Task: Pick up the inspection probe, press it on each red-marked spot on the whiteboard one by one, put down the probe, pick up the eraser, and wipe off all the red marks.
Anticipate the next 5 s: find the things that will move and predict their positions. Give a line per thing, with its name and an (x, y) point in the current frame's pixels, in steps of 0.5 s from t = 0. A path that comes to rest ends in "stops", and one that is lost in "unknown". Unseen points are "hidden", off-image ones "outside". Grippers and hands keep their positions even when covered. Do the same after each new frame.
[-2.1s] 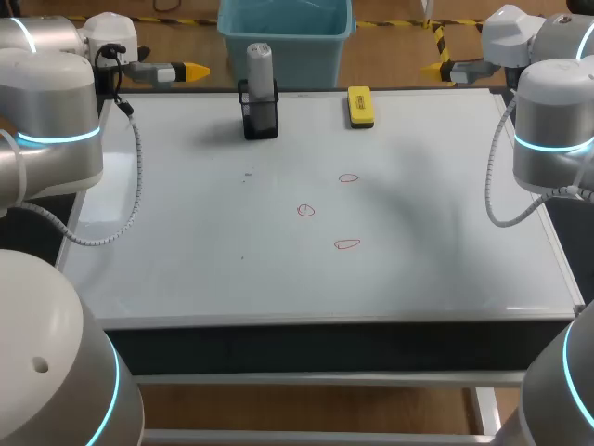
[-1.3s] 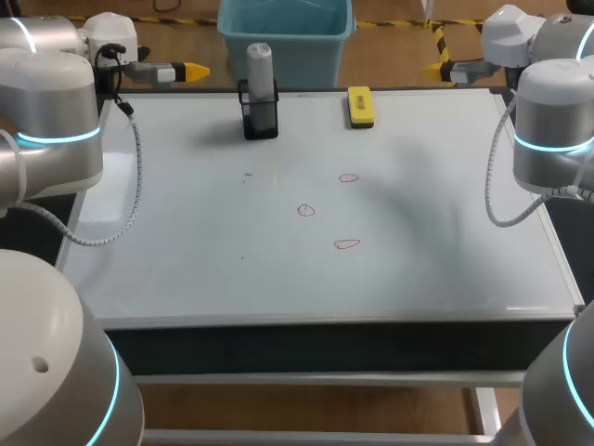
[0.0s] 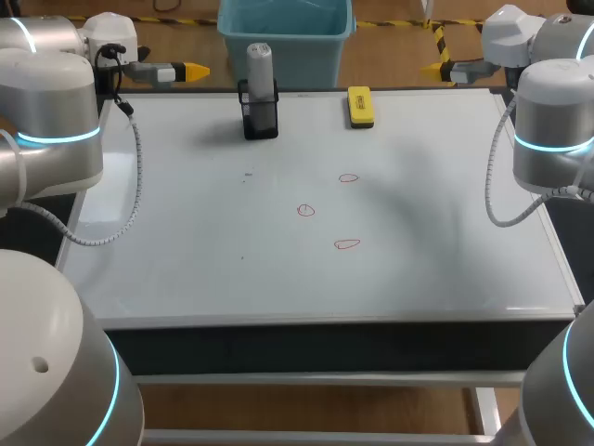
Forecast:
grey inspection probe: (261, 88) (261, 88) (261, 88) (261, 88) (261, 88) (261, 88) (261, 88) (261, 88) (261, 87) (260, 83) (257, 71)
robot's left gripper: (175, 59) (175, 59) (175, 59) (193, 56) (214, 67) (236, 70) (252, 68) (263, 67) (271, 66) (270, 66) (269, 58)

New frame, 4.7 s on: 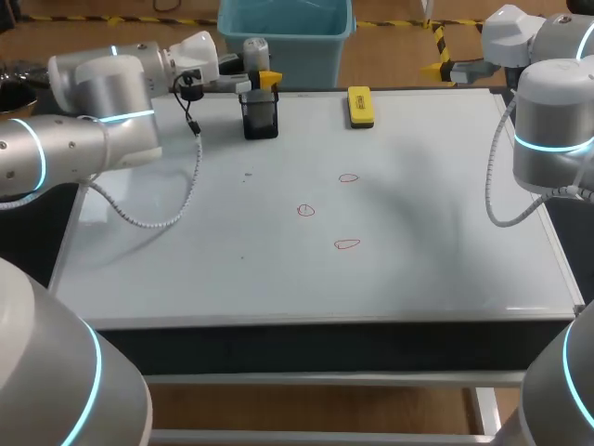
grey inspection probe: (259, 83) (256, 63) (252, 40) (232, 31) (201, 43) (185, 56) (180, 67) (175, 77) stops
robot's left gripper: (269, 65) (267, 50) (267, 19) (248, 3) (212, 20) (191, 45) (184, 62) stops
robot's right gripper: (450, 50) (450, 50) (450, 50) (450, 50) (450, 50) (450, 50) (450, 50) (450, 50) (439, 52) (414, 52) (391, 65)

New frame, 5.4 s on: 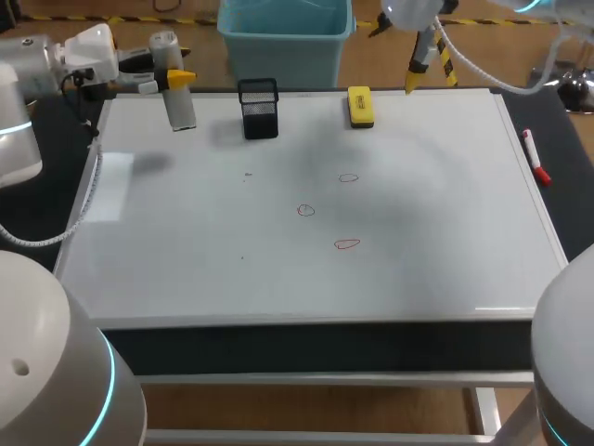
yellow whiteboard eraser: (360, 107) (360, 107) (360, 107) (360, 107) (360, 107) (360, 107) (360, 107) (361, 106) (368, 106) (393, 109) (416, 113)
robot's right gripper: (389, 64) (381, 64) (365, 75) (364, 89) (362, 99) (366, 105) (365, 107) (362, 107) (368, 106) (396, 108) (420, 112)

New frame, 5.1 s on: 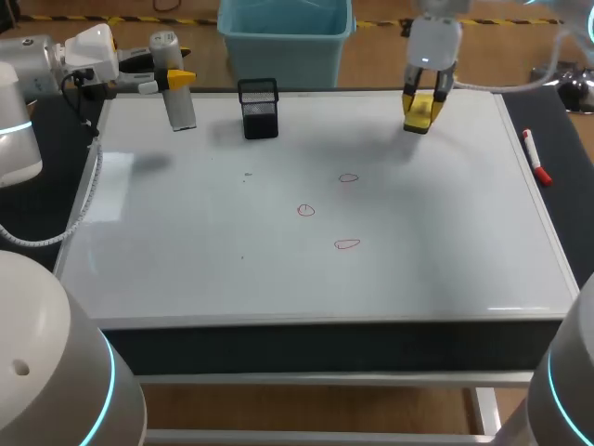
grey inspection probe: (173, 81) (173, 81) (173, 81) (176, 81) (192, 83) (208, 86) (227, 93) (257, 121) (284, 147) (298, 161) (301, 166)
yellow whiteboard eraser: (420, 113) (429, 117) (437, 121) (442, 124) stops
robot's left gripper: (184, 62) (184, 62) (184, 62) (184, 62) (184, 62) (195, 61) (247, 77) (281, 107) (299, 133) (312, 146) (316, 151)
robot's right gripper: (423, 113) (429, 113) (439, 121) (444, 122) stops

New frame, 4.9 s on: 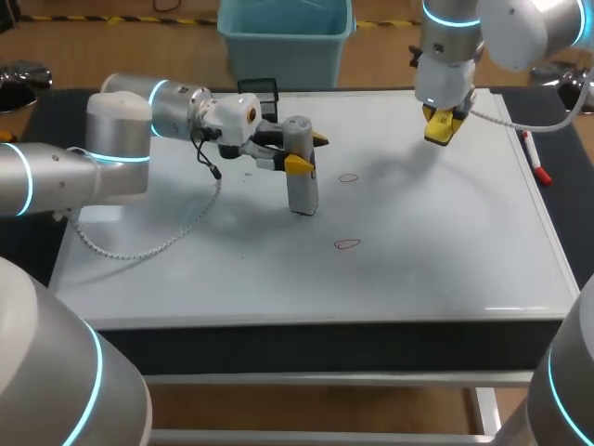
grey inspection probe: (301, 165) (302, 167) (303, 168) (303, 168) (289, 157) (256, 127) (207, 111) (177, 103) (170, 102) stops
yellow whiteboard eraser: (442, 125) (442, 125) (442, 125) (442, 125) (442, 125) (442, 125) (442, 125) (442, 125) (439, 126) (418, 134) (363, 155)
robot's left gripper: (315, 151) (317, 152) (318, 153) (318, 154) (317, 146) (271, 113) (212, 91) (188, 86) (182, 84) stops
robot's right gripper: (444, 123) (444, 123) (444, 123) (444, 123) (444, 123) (444, 123) (444, 123) (444, 123) (444, 123) (421, 134) (365, 153)

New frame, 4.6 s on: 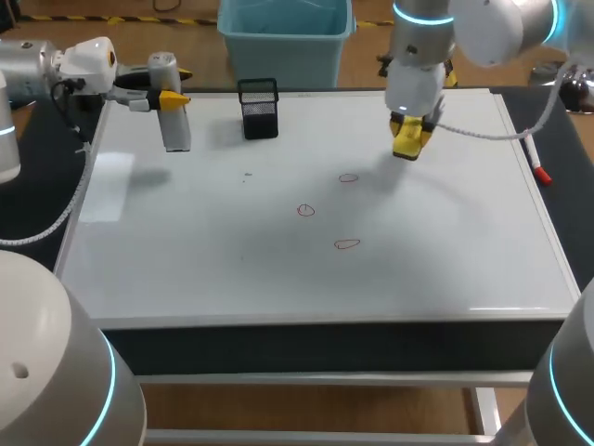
yellow whiteboard eraser: (409, 138) (351, 159) (309, 183) (304, 193) (299, 202) (298, 206) (303, 207) (314, 205) (324, 196) (372, 172) (420, 147)
robot's right gripper: (412, 137) (353, 159) (311, 185) (299, 198) (299, 205) (300, 209) (305, 210) (317, 208) (326, 197) (356, 162) (423, 138)

